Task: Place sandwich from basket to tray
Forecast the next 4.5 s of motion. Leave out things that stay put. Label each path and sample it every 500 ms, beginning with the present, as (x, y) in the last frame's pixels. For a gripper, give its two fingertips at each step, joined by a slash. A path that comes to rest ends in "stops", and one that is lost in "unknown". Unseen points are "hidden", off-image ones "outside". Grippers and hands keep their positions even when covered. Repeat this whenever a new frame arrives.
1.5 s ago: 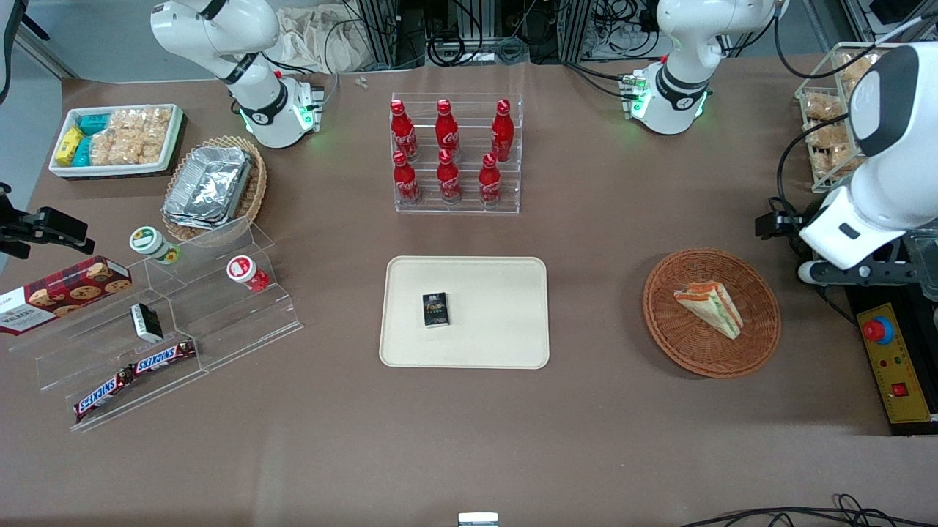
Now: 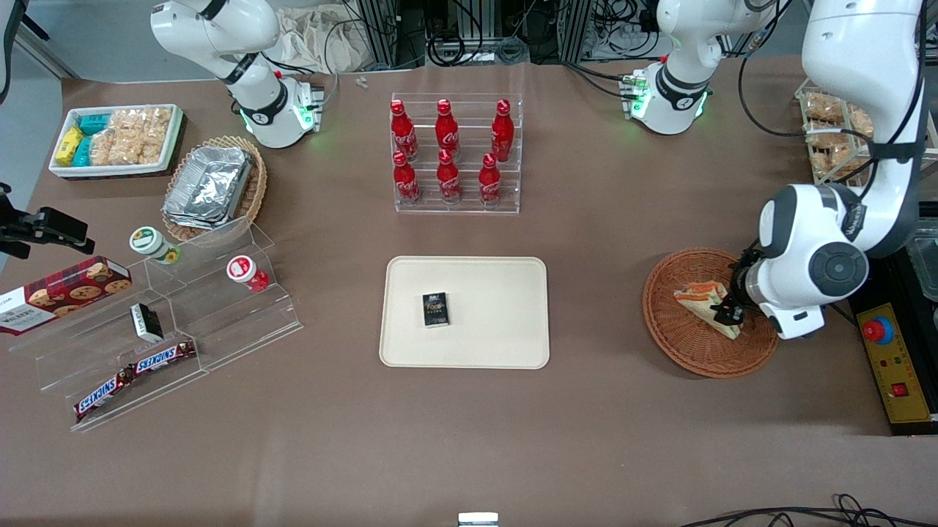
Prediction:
wrapped triangular sandwich: (711, 307) (711, 307) (711, 307) (702, 303) (660, 291) hidden hidden hidden (525, 316) (525, 316)
gripper: (727, 315)/(742, 276) (721, 317)/(733, 278) (721, 318)/(726, 296) (730, 307)/(733, 300) (631, 274)/(639, 271) (531, 282)/(538, 280) (525, 308)/(532, 306) (512, 308)/(538, 302) (560, 310)/(604, 297) (665, 263)/(720, 262)

